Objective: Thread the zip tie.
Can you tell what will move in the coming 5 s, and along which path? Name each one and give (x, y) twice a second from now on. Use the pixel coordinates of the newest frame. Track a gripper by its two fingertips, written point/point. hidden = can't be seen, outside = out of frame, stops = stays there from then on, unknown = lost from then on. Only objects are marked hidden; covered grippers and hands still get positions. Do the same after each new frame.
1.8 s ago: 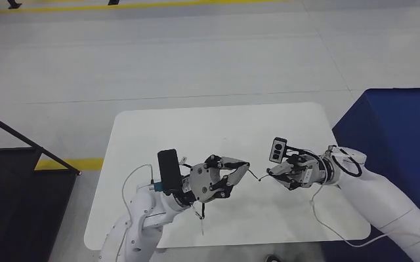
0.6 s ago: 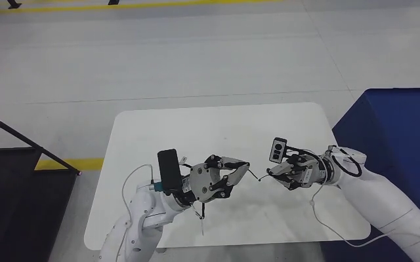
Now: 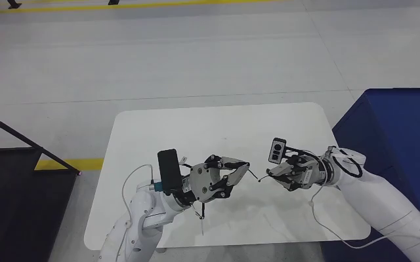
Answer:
black zip tie: (247, 169) (246, 176) (246, 175) (248, 177) (246, 178) (246, 178) (247, 178) (249, 180) (249, 181) (246, 178) (240, 177)
black zip tie: (274, 175) (272, 180) (272, 183) (272, 186) (272, 186) (272, 186) (272, 186) (270, 186) (267, 184) (265, 182) (265, 178)
robot's left gripper: (251, 164)/(251, 164) (250, 171)/(250, 172) (248, 168)/(248, 169) (250, 170)/(250, 171) (248, 172)/(248, 173) (250, 175)/(250, 176) (250, 172)/(250, 173) (255, 179)/(255, 179) (249, 175)/(249, 176) (247, 172)/(247, 172) (241, 171)/(241, 171)
robot's right gripper: (270, 175)/(269, 176) (268, 180)/(268, 180) (268, 184)/(268, 185) (269, 186)/(269, 186) (269, 186)/(269, 186) (269, 186)/(269, 186) (269, 186)/(269, 186) (269, 186)/(269, 186) (263, 183)/(263, 183) (262, 182)/(262, 182) (263, 175)/(263, 176)

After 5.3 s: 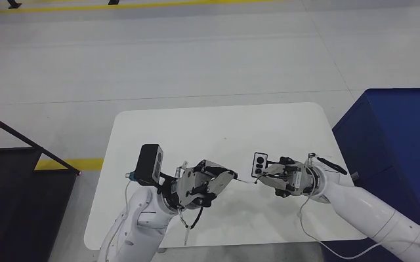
black zip tie: (268, 175) (265, 178) (264, 181) (264, 181) (264, 181) (264, 181) (263, 181) (261, 180) stops
robot's left gripper: (234, 173)/(234, 173) (229, 172)/(229, 172) (228, 164)/(228, 165) (228, 164)/(228, 165) (235, 172)/(235, 173) (226, 164)/(226, 165) (233, 169)/(233, 170) (233, 174)/(233, 175) (228, 171)/(228, 172) (232, 171)/(232, 172) (236, 172)/(236, 173)

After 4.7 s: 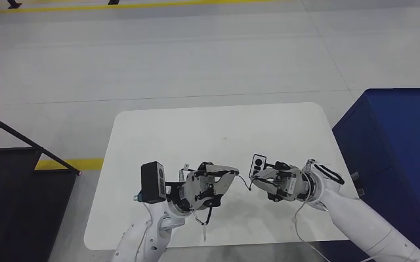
black zip tie: (236, 175) (237, 174) (234, 175) (236, 184) (235, 178) (249, 142) (262, 125) (263, 125) (262, 124) (252, 129) (247, 131)
black zip tie: (259, 178) (261, 177) (265, 170) (262, 165) (258, 170) (273, 153) (284, 143) (284, 143) (283, 142) (271, 147) (265, 148)
robot's left gripper: (234, 172)/(235, 172) (236, 172)/(236, 173) (229, 172)/(229, 173) (238, 188)/(238, 189) (235, 179)/(236, 181) (192, 136)/(220, 205) (221, 148)/(244, 176) (233, 155)/(238, 162) (242, 163)/(222, 144) (254, 159)/(213, 139) (256, 153)/(228, 139)
robot's right gripper: (256, 178)/(256, 178) (258, 178)/(258, 179) (264, 168)/(264, 168) (258, 165)/(257, 166) (255, 169)/(254, 169) (263, 158)/(263, 158) (281, 142)/(281, 142) (281, 142)/(281, 142) (280, 140)/(280, 141) (268, 146)/(268, 146) (263, 146)/(263, 146)

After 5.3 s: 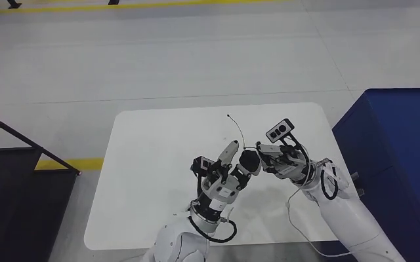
black zip tie: (241, 134) (241, 132) (244, 129) (246, 125) (248, 122) (242, 126) (244, 122) (244, 138) (259, 145) (264, 141) (259, 146)
black zip tie: (261, 150) (261, 149) (262, 146) (264, 143) (266, 140) (260, 144) (258, 144) (264, 136) (270, 133) (279, 128) (272, 133)
robot's left gripper: (258, 153)/(234, 141) (250, 149)/(230, 139) (244, 147)/(238, 144) (243, 147)/(243, 147) (247, 151)/(247, 151) (251, 148)/(238, 141) (243, 141)/(243, 141) (252, 150)/(251, 150) (256, 157)/(256, 157) (258, 161)/(258, 161) (250, 153)/(242, 148)
robot's right gripper: (258, 148)/(257, 149) (258, 148)/(257, 148) (257, 148)/(257, 148) (257, 147)/(257, 147) (263, 138)/(263, 139) (257, 143)/(257, 143) (255, 144)/(254, 144) (262, 133)/(262, 133) (268, 127)/(268, 127) (276, 122)/(276, 122) (269, 127)/(269, 128)

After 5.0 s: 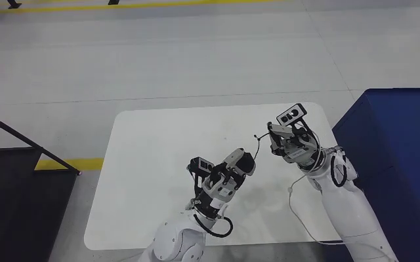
black zip tie: (259, 146) (255, 146) (255, 143) (258, 140) (255, 146) (254, 148) (255, 148) (260, 154) (253, 151) (239, 143) (241, 146)
black zip tie: (272, 133) (268, 137) (264, 141) (266, 140) (267, 142) (267, 144) (267, 143) (268, 137) (264, 134) (249, 142) (250, 145)
robot's left gripper: (250, 153)/(242, 148) (255, 153)/(247, 148) (252, 151)/(245, 148) (248, 151)/(227, 146) (246, 153)/(228, 154) (256, 155)/(242, 155) (253, 152)/(252, 152) (263, 161)/(263, 161) (248, 153)/(248, 153) (238, 149)/(237, 148) (241, 153)/(241, 153)
robot's right gripper: (269, 127)/(269, 128) (265, 132)/(264, 132) (259, 139)/(259, 139) (262, 137)/(261, 137) (263, 138)/(262, 138) (263, 139)/(263, 139) (262, 139)/(262, 140) (269, 128)/(269, 128) (262, 125)/(260, 126) (265, 128)/(240, 167) (276, 123)/(246, 165)

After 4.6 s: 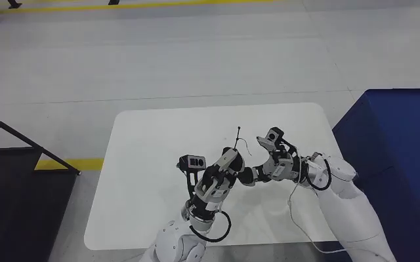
black zip tie: (236, 141) (242, 147) (241, 147) (241, 143) (244, 147) (246, 150) (245, 151) (243, 151) stops
black zip tie: (246, 143) (250, 145) (250, 141) (248, 144) (252, 141) (256, 137) (254, 137) (252, 136) (252, 137) (252, 145) (250, 147)
robot's left gripper: (236, 148)/(236, 148) (242, 154)/(241, 154) (244, 154)/(244, 154) (239, 148)/(239, 148) (244, 150)/(244, 150) (248, 154)/(248, 154) (245, 152)/(245, 152) (249, 157)/(249, 157) (243, 153)/(243, 153) stops
robot's right gripper: (259, 137)/(238, 177) (270, 122)/(245, 157) (254, 133)/(242, 152) (251, 141)/(241, 160) (259, 135)/(247, 155) (259, 126)/(248, 143) (256, 131)/(246, 144) (256, 130)/(246, 142) (261, 121)/(250, 134) (273, 114)/(247, 146) (273, 114)/(247, 146)

